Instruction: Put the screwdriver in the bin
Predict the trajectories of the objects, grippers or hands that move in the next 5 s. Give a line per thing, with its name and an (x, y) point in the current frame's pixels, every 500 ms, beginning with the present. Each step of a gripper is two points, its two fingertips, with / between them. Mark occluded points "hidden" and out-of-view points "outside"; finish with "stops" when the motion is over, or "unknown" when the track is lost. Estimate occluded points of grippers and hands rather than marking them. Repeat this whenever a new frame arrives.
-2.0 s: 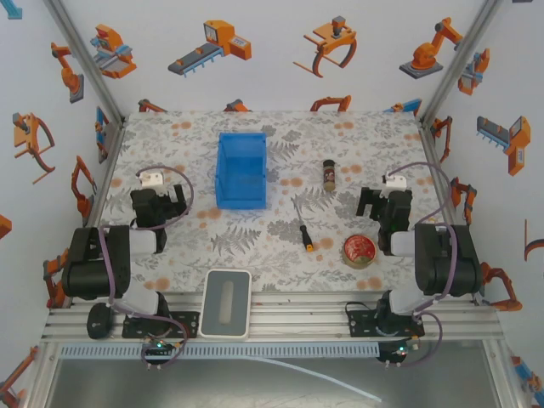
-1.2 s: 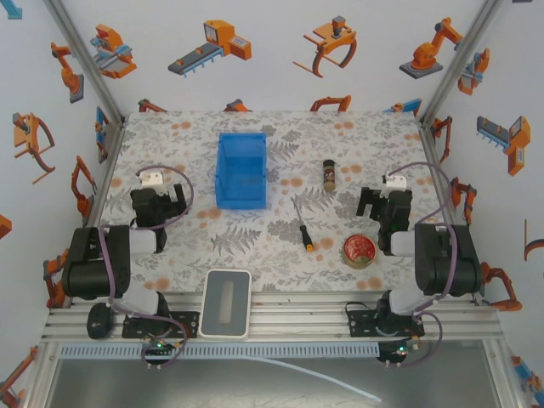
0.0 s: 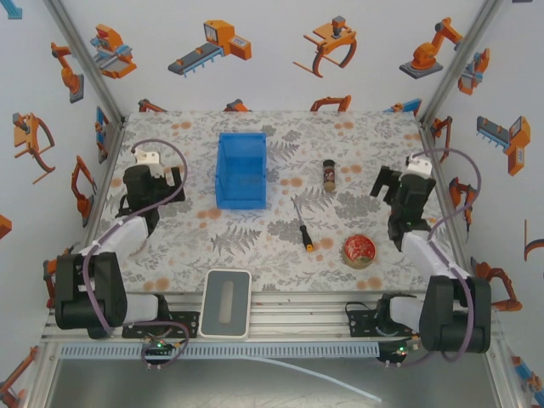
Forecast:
black and orange screwdriver: (303, 229) (303, 229) (303, 229) (303, 229) (303, 229) (303, 229) (301, 229) (302, 225) (282, 208) (262, 190) (245, 177)
left gripper: (160, 172)/(175, 168) (161, 157)/(178, 155) (168, 165)/(185, 163) (169, 166)/(186, 165) (169, 167)/(186, 166) (170, 167)/(187, 166) (170, 167)/(187, 166) (166, 164)/(183, 162) (165, 166)/(183, 165) stops
right gripper: (373, 196)/(388, 202) (337, 216)/(355, 219) (305, 247)/(322, 246) (300, 249)/(317, 247) (296, 250)/(314, 247) (297, 247)/(312, 246) (299, 244)/(309, 242) (300, 241)/(309, 239) (281, 223)/(290, 221) (262, 206)/(271, 204) (245, 193)/(255, 190)

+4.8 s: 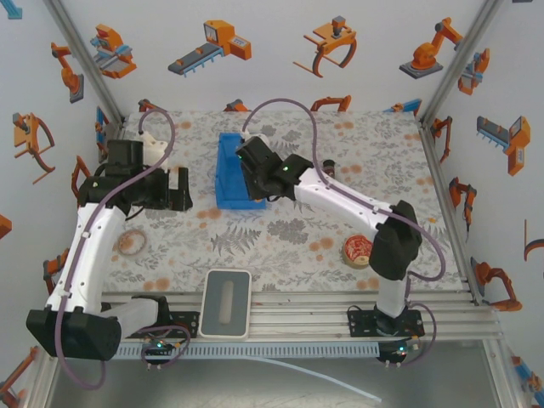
black and orange screwdriver: (251, 179) (237, 173) (241, 172) (238, 175) (237, 177) stops
left gripper: (165, 170)/(184, 168) (164, 171)/(183, 169) (165, 171)/(184, 169) (165, 171)/(184, 169) (165, 171)/(184, 169) (165, 171)/(184, 169) (165, 171)/(184, 169) (165, 171)/(183, 169) (165, 172)/(183, 170) (167, 177)/(184, 176) (170, 183)/(185, 181)
right gripper: (251, 196)/(260, 193) (237, 189)/(246, 186) (241, 187)/(250, 184) (238, 190)/(247, 187) (237, 191)/(246, 189) (235, 193)/(245, 190) (234, 193)/(246, 190) (231, 191)/(250, 187) (241, 186)/(260, 182) (283, 194)/(302, 194) (326, 202)/(344, 205)

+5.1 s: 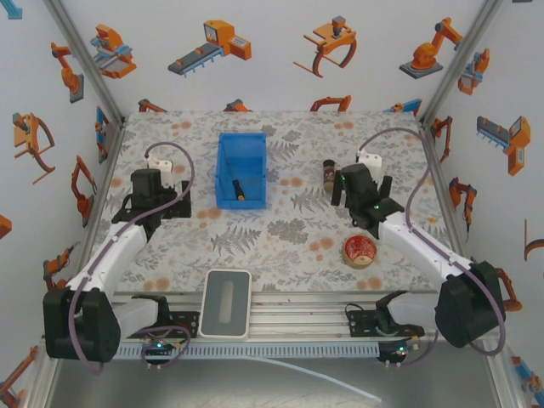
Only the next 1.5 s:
left gripper: (170, 184)/(185, 182) (167, 187)/(182, 184) (164, 190)/(178, 187) (162, 193)/(175, 189)
right gripper: (335, 204)/(352, 207) (345, 209)/(361, 213) (354, 214)/(370, 219) (362, 218)/(377, 224)

